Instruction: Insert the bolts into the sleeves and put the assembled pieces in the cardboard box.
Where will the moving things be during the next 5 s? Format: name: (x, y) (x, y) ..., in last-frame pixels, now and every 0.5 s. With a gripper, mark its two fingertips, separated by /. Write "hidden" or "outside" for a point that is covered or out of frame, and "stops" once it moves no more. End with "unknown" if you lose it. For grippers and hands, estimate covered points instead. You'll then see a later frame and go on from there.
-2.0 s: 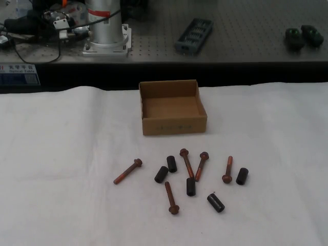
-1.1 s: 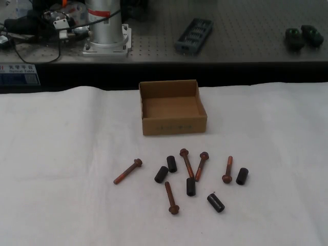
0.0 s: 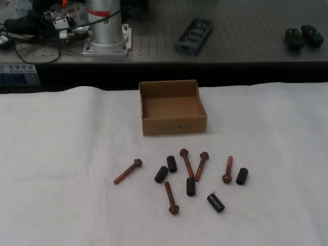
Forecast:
robot's right gripper: outside (296, 173)/(297, 174) (243, 176)/(245, 176) (232, 172)/(244, 175) (236, 173)/(247, 176) (237, 163)/(247, 169) (241, 172)/(251, 178) (237, 173)/(247, 179) (236, 178)/(246, 184) (236, 180)/(242, 183) (237, 182)/(242, 183)

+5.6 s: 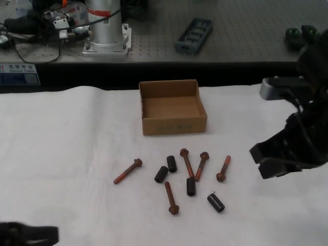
black sleeve: hidden hidden (314, 161) (314, 161) (321, 158) (321, 158) (299, 153) (236, 144) (170, 131) (151, 108) (151, 105)
rusty bolt: (129, 171) (129, 171) (129, 171) (129, 171) (130, 172) (133, 173) (147, 128) (146, 84) (145, 60) stops
robot's left gripper: (47, 232)/(47, 232) (99, 157)/(115, 165) (120, 151)/(131, 166) (130, 158)/(139, 172) (134, 161)/(139, 170) (140, 164)/(142, 167) (152, 124)/(156, 126) (149, 60)/(152, 59) (142, 40)/(144, 39) (145, 45)/(147, 43) (144, 44)/(147, 43)
robot's right gripper: (268, 171)/(274, 170) (310, 175)/(316, 174) (319, 172)/(325, 171) (319, 172)/(325, 170) (327, 168)/outside (327, 168)/outside (308, 166)/(313, 164) (238, 155)/(240, 153) (166, 145)/(169, 143) (153, 116)/(156, 115) (151, 107)/(154, 107)

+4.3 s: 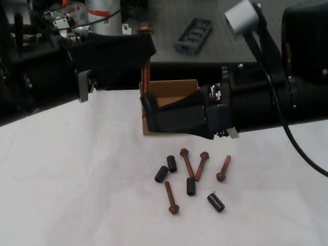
black sleeve: (152, 109) (151, 107) (151, 101) (153, 96) (157, 97) (158, 108) (157, 110) (158, 103) (163, 93) (175, 74) (174, 87)
rusty bolt: (146, 60) (143, 58) (143, 58) (143, 57) (148, 71) (148, 84) (149, 90) (161, 110) (166, 101) (177, 80) (176, 93)
robot's left gripper: (145, 44)/(147, 43) (145, 45)/(147, 43) (144, 44)/(147, 43) (137, 42)/(139, 40) (141, 55)/(143, 54) (143, 71)/(146, 70) (147, 79)/(149, 79) (146, 78)/(155, 73) (123, 69)/(132, 61) (18, 104)/(32, 98) outside/(6, 131)
robot's right gripper: (155, 123)/(158, 121) (153, 115)/(156, 114) (150, 107)/(153, 106) (157, 102)/(159, 102) (159, 103)/(162, 101) (161, 112)/(164, 110) (161, 114)/(163, 112) (160, 112)/(162, 110) (164, 108)/(167, 105) (177, 79)/(180, 79) (171, 96)/(175, 96)

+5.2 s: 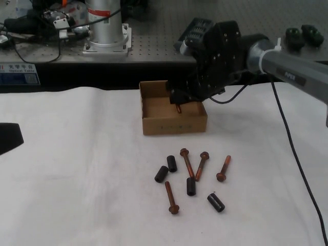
black sleeve: (173, 92) (167, 108) (162, 111) stops
rusty bolt: (175, 98) (169, 110) (164, 113) stops
robot's left gripper: outside/(5, 130) outside/(4, 131) outside outside outside/(1, 136) outside/(1, 136) outside/(1, 136) stops
robot's right gripper: (173, 98)/(177, 98) (174, 104)/(183, 104) (208, 117)/(218, 116) (273, 195)/(285, 192) (312, 213)/(326, 210) (284, 204)/(296, 204) (239, 186)/(251, 185) (209, 204)/(220, 199) (212, 203)/(223, 197) (212, 202)/(223, 195) (212, 208)/(221, 202)

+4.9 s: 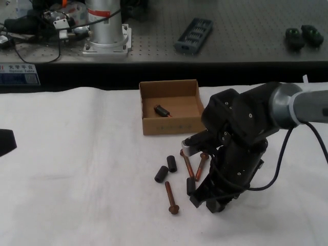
robot's left gripper: outside outside/(0, 136) (29, 145)/(54, 144) (114, 168)/(138, 166) (164, 151)/(187, 149) (185, 143)/(206, 138) (182, 153)/(200, 147) (183, 156)/(200, 150) (184, 159)/(199, 154) (183, 159)/(195, 155) (188, 160)/(192, 158)
robot's right gripper: (211, 208)/(222, 202) (212, 212)/(217, 210) (224, 191)/(229, 188) (287, 208)/(291, 204) (306, 204)/(312, 201) stops

